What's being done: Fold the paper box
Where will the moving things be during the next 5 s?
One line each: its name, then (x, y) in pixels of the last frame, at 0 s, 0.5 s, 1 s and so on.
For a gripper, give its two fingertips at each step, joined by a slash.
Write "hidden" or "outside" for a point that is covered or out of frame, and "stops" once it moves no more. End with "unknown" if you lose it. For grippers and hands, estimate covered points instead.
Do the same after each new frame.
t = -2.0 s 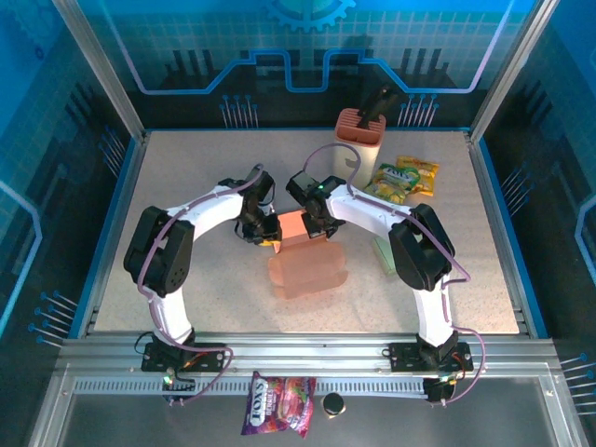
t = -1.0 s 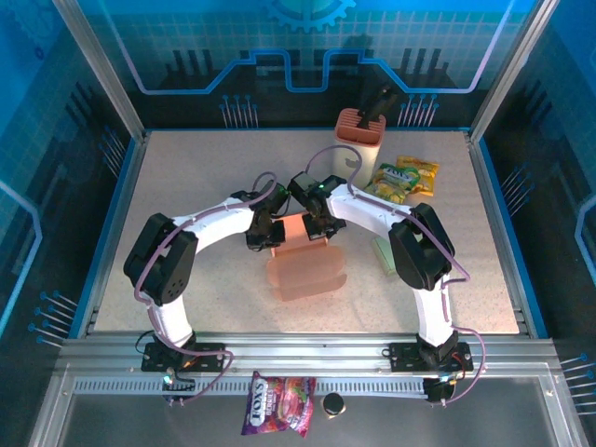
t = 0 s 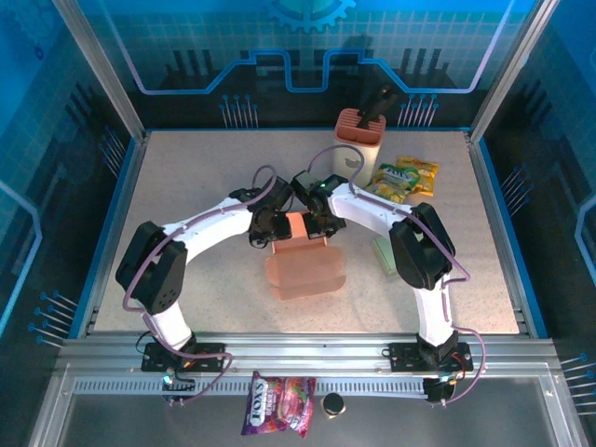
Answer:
pink paper box: (304, 256) (302, 258) (300, 257) (301, 257) (302, 247) (300, 238) (299, 235) (298, 233) (300, 232) (305, 233) (306, 233)
robot's left gripper: (271, 237)/(284, 235) (265, 232)/(275, 230) (266, 230)/(267, 230) (260, 229)/(272, 227) (272, 219)/(290, 214) (250, 197)/(265, 188) (240, 227)/(251, 220) (260, 243)/(269, 237) (268, 243)/(276, 236) (270, 236)/(278, 229) (270, 237)/(278, 230)
robot's right gripper: (323, 233)/(324, 233) (322, 234)/(323, 234) (321, 234)/(322, 234) (324, 235)/(325, 235) (327, 233)/(328, 233) (336, 232)/(337, 233) (334, 245)/(334, 246) (324, 255)/(324, 256) (317, 250)/(325, 262) (327, 211)/(339, 213) (331, 232)/(340, 232)

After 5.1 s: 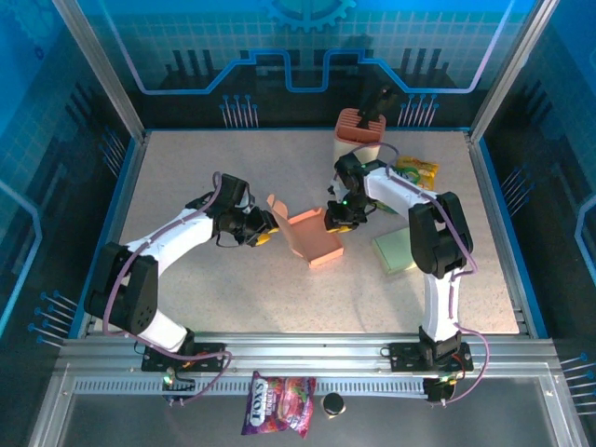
pink paper box: (306, 233) (304, 221) stops
robot's left gripper: (270, 237)/(278, 230) (262, 233)/(273, 224) (235, 227)/(248, 218) (238, 230)/(250, 222) (254, 237)/(266, 230) (255, 243)/(266, 238) (249, 233)/(260, 227) (244, 237)/(256, 231) (243, 239)/(255, 234) (244, 237)/(257, 231) (254, 217)/(269, 214)
robot's right gripper: (330, 231)/(338, 231) (331, 240)/(336, 242) (323, 253)/(327, 257) (313, 251)/(317, 265) (336, 190)/(348, 199) (332, 190)/(344, 184) (320, 193)/(329, 187) (316, 192)/(322, 188) (317, 188)/(317, 188) (323, 199)/(323, 198) (335, 204)/(335, 204)

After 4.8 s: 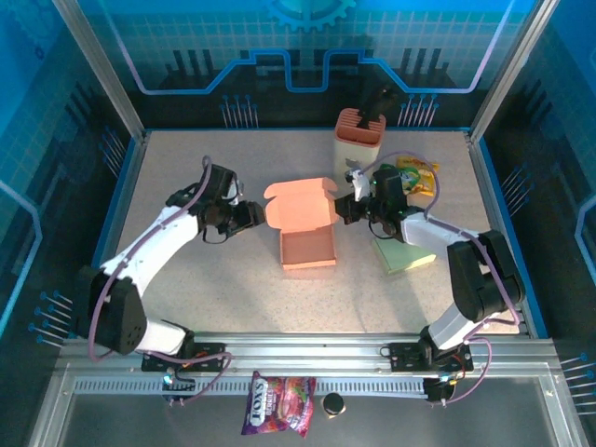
pink paper box: (304, 223) (303, 221) (302, 219) (301, 218) (299, 217) (298, 216) (296, 217) (294, 218) (294, 215) (290, 199) (286, 179)
robot's left gripper: (248, 227)/(262, 221) (252, 211)/(267, 210) (260, 207)/(274, 207) (265, 203)/(275, 202) (273, 201)/(273, 201) (269, 199)/(269, 199) (268, 198)/(268, 198) (267, 198)/(268, 198) (267, 198)/(267, 198) (264, 180)/(265, 180) (262, 170)/(262, 170)
robot's right gripper: (334, 203)/(334, 203) (335, 204)/(335, 204) (333, 202)/(333, 202) (331, 203)/(331, 203) (329, 200)/(330, 200) (327, 199)/(333, 197) (326, 197)/(334, 195) (324, 204)/(328, 203) (323, 202)/(323, 202) (316, 178)/(316, 178) (308, 170)/(309, 170)

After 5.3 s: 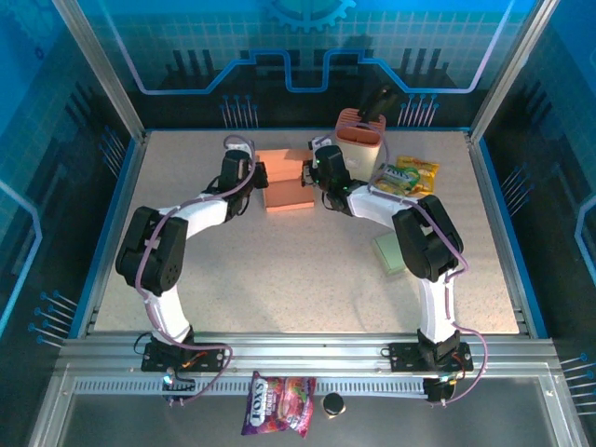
pink paper box: (286, 179) (286, 182) (284, 184) (289, 187) (294, 191) (300, 195) (305, 199) (308, 202) stops
robot's left gripper: (261, 167)/(262, 167) (261, 170)/(262, 170) (262, 178)/(262, 178) (269, 183)/(269, 183) (271, 185)/(272, 185) (276, 189)/(276, 189) (281, 196)/(281, 196) (282, 197)/(283, 197) (282, 200)/(284, 200) (274, 205)/(287, 206) (261, 220)/(278, 219)
robot's right gripper: (306, 163)/(307, 163) (307, 166)/(307, 166) (306, 177)/(308, 176) (302, 183)/(316, 181) (310, 192)/(328, 196) (314, 162)/(325, 178) (306, 172)/(312, 190) (306, 182)/(309, 192) (308, 188)/(308, 189) (311, 195)/(311, 195) (314, 205)/(314, 206)

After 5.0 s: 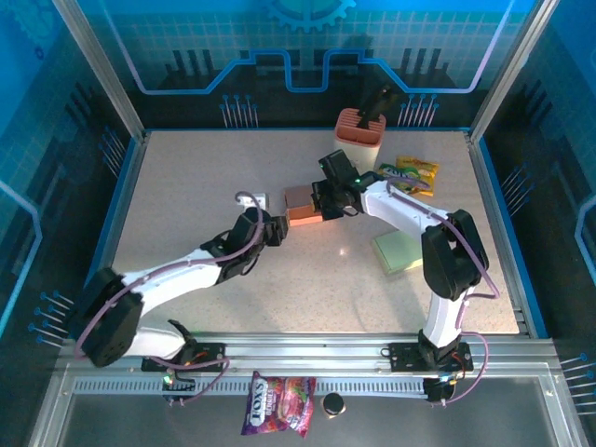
pink paper box: (311, 203) (309, 204) (307, 212) (306, 219) (305, 220) (305, 220) (304, 230) (305, 238) (306, 241) stops
robot's left gripper: (265, 220)/(281, 219) (251, 217)/(267, 209) (271, 212)/(285, 205) (271, 227)/(282, 223) (272, 227)/(282, 223) (274, 225)/(282, 223) (278, 225)/(282, 224) (276, 248)/(281, 247) (272, 242)/(282, 239) (274, 246)/(281, 243) (279, 243)/(281, 242)
robot's right gripper: (314, 205)/(315, 205) (315, 211)/(315, 211) (312, 217)/(313, 218) (310, 227)/(313, 235) (331, 203)/(345, 214) (324, 218)/(338, 218) (325, 221)/(331, 221) (329, 254)/(338, 254) (326, 222)/(338, 224) (324, 230)/(332, 231) (328, 239)/(338, 240)

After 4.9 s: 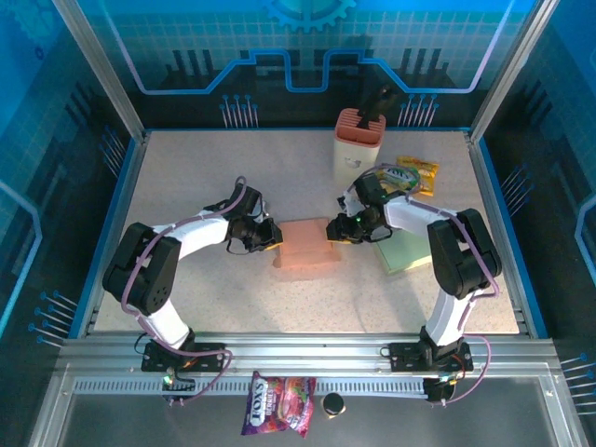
robot's left gripper: (278, 244)/(281, 242) (280, 242)/(281, 242) (279, 241)/(279, 241) (279, 241)/(280, 240) (282, 220)/(292, 223) (293, 239)/(300, 262) (291, 236)/(297, 261) (294, 243)/(298, 268) (294, 246)/(297, 267) (299, 238)/(303, 251) (295, 239)/(301, 253)
robot's right gripper: (328, 239)/(337, 240) (330, 226)/(343, 230) (323, 225)/(334, 231) (316, 227)/(326, 234) (318, 228)/(325, 236) (323, 230)/(328, 242) (325, 242)/(330, 255) (325, 244)/(329, 257) (325, 243)/(330, 261) (341, 221)/(345, 243) (345, 220)/(354, 236)

